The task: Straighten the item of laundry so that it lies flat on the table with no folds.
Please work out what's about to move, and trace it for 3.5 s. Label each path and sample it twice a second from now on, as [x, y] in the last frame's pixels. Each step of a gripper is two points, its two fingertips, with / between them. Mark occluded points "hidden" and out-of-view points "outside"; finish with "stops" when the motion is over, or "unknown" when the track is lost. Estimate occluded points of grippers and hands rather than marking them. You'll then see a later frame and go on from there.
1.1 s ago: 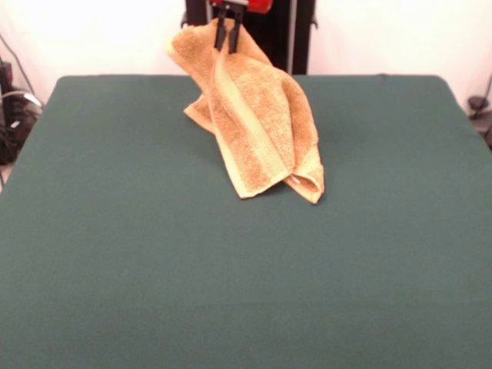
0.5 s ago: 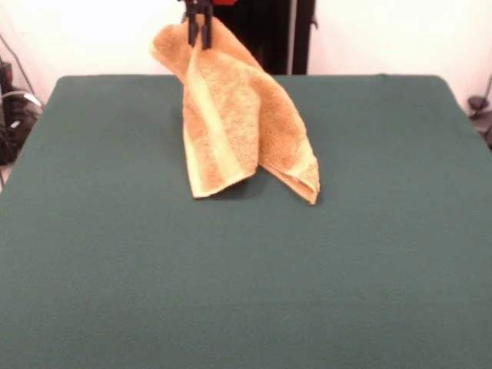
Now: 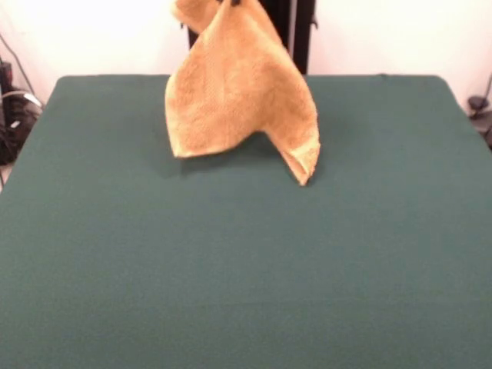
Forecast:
orange towel: [241, 85] [262, 52] [274, 28] [301, 18] [299, 37] [274, 89] [273, 99] [265, 108]
black two-finger gripper: [221, 2]/[234, 5] outside outside outside outside [259, 10]/[275, 11] [243, 44]/[258, 44] [214, 63]/[228, 62]

